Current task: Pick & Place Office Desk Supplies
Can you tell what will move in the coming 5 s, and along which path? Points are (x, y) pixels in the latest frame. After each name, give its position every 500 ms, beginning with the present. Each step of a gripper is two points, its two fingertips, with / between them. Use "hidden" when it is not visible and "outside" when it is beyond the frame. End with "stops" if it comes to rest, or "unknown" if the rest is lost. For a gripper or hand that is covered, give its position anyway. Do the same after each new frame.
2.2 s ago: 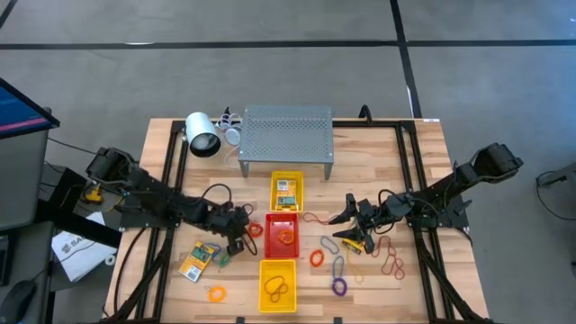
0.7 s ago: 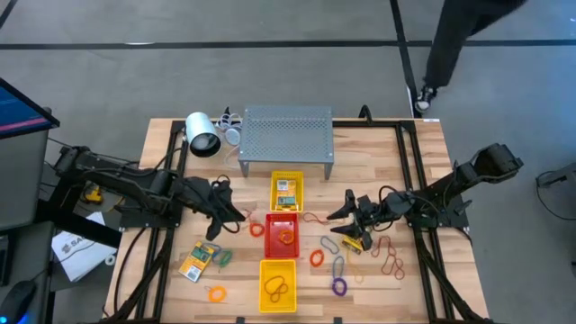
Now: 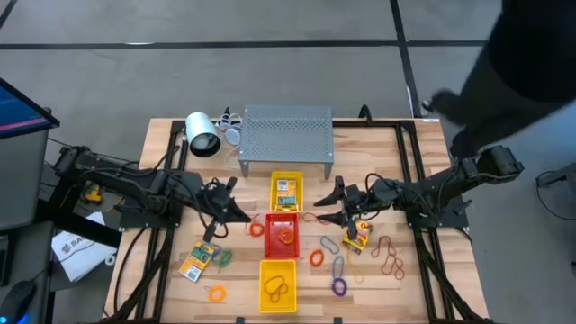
red rubber band: (252, 223) (257, 229) (266, 231) (267, 232) (268, 231) (268, 231) (268, 236) (273, 256) (275, 275) (267, 288) (265, 289)
robot's left gripper: (251, 221)/(251, 221) (259, 229)/(259, 229) (263, 231)/(263, 231) (263, 231)/(263, 231) (264, 229)/(263, 230) (264, 227)/(264, 229) (265, 222)/(260, 232) (265, 214)/(262, 224) (259, 217)/(256, 227) (251, 236)/(246, 247) (230, 255)/(222, 265)
robot's right gripper: (316, 218)/(314, 206) (289, 233)/(285, 222) (270, 241)/(265, 229) (269, 238)/(267, 235) (269, 237)/(269, 237) (269, 238)/(269, 238) (271, 239)/(271, 239) (279, 256)/(279, 256) (285, 274)/(285, 274) (267, 290)/(267, 290) (260, 293)/(260, 293)

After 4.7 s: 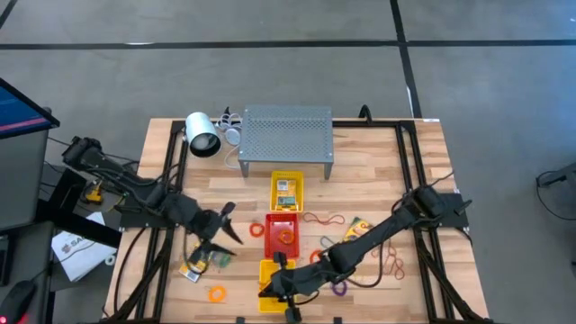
red rubber band: (262, 290) (267, 289) (273, 289) (276, 288) stops
robot's left gripper: (242, 246)/(235, 256) (229, 256)/(221, 266) (229, 256)/(221, 266) (229, 256)/(221, 266) (230, 256)/(222, 266) (235, 248)/(229, 258) (236, 245)/(230, 256) (240, 231)/(236, 242) (242, 217)/(238, 228) stops
robot's right gripper: (259, 295)/(259, 295) (263, 292)/(263, 292) (271, 290)/(271, 290) (273, 293)/(273, 292) (274, 293)/(275, 288) (275, 289)/(277, 276) (273, 290)/(273, 275) (284, 272)/(284, 256) (319, 258)/(322, 243) (330, 268)/(335, 253) (322, 266)/(327, 252)

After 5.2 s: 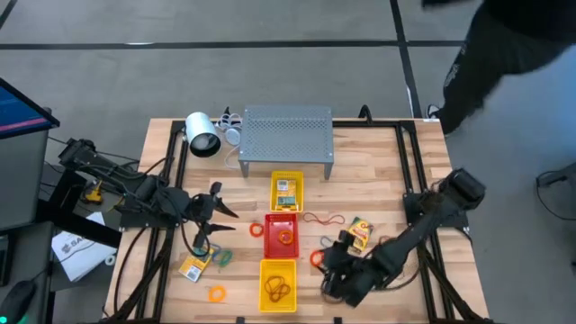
robot's left gripper: (239, 218)/(236, 228) (240, 216)/(237, 226) (241, 197)/(240, 208) (241, 193)/(241, 203) stops
robot's right gripper: (315, 264)/(320, 251) (329, 225)/(332, 214) (326, 217)/(329, 205) (318, 219)/(321, 208) (317, 224)/(320, 213) (318, 225)/(321, 214) (318, 225)/(321, 213) (318, 228)/(321, 217) (319, 225)/(320, 221) (320, 222)/(320, 221) (325, 214)/(325, 214)

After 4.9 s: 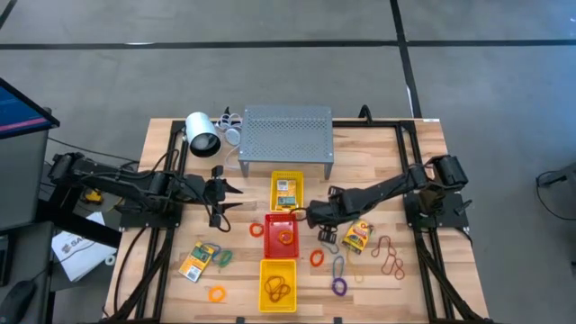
red rubber band: (317, 221) (302, 220) (290, 230) (278, 240) (270, 264) (272, 284) (277, 291) stops
robot's left gripper: (243, 193)/(242, 203) (243, 193)/(242, 203) (244, 197)/(243, 207) (245, 202)/(243, 211) (244, 213)/(240, 223) (241, 225)/(236, 234) stops
robot's right gripper: (325, 216)/(325, 216) (321, 205)/(321, 205) (301, 212)/(301, 212) (281, 233)/(281, 233) (273, 263)/(273, 263) (275, 292)/(275, 292) (278, 293)/(278, 293) (280, 287)/(280, 287) (281, 287)/(281, 287) (280, 290)/(280, 281) (276, 299)/(276, 286)

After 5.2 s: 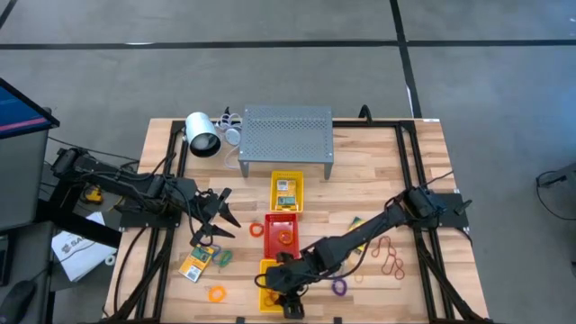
robot's left gripper: (240, 228)/(235, 237) (240, 228)/(235, 237) (229, 219)/(223, 229) (224, 216)/(218, 227) (230, 217)/(224, 227) (231, 215)/(226, 225) (236, 213)/(230, 224) (251, 217)/(245, 228) (265, 221)/(259, 232) (271, 219)/(266, 230) (271, 218)/(267, 229)
robot's right gripper: (275, 303)/(273, 290) (289, 265)/(290, 252) (290, 253)/(290, 240) (282, 266)/(279, 252) (311, 293)/(303, 276) (359, 257)/(352, 245) (374, 249)/(369, 241) (385, 258)/(381, 250) (398, 248)/(396, 240) (392, 242)/(392, 234) (385, 245)/(386, 236)

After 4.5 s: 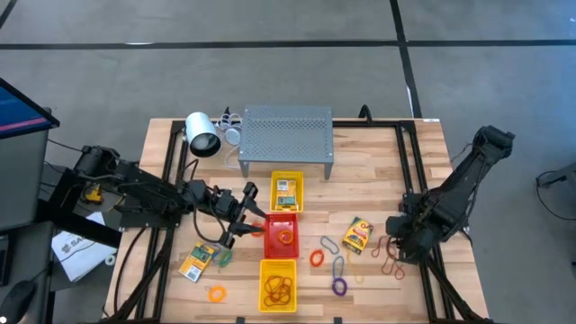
red rubber band: (383, 247) (383, 247) (383, 247) (383, 247) (383, 247) (383, 247) (382, 245) (381, 243) (366, 232) (339, 226) (314, 226)
robot's right gripper: (392, 242)/(392, 234) (385, 245)/(386, 236) (387, 243)/(388, 235) (386, 241)/(387, 234) (385, 238)/(385, 236) (385, 237)/(385, 237) (387, 237)/(387, 237) (386, 233)/(386, 233) (366, 224)/(366, 224) (340, 215)/(340, 215) (319, 215)/(319, 215)

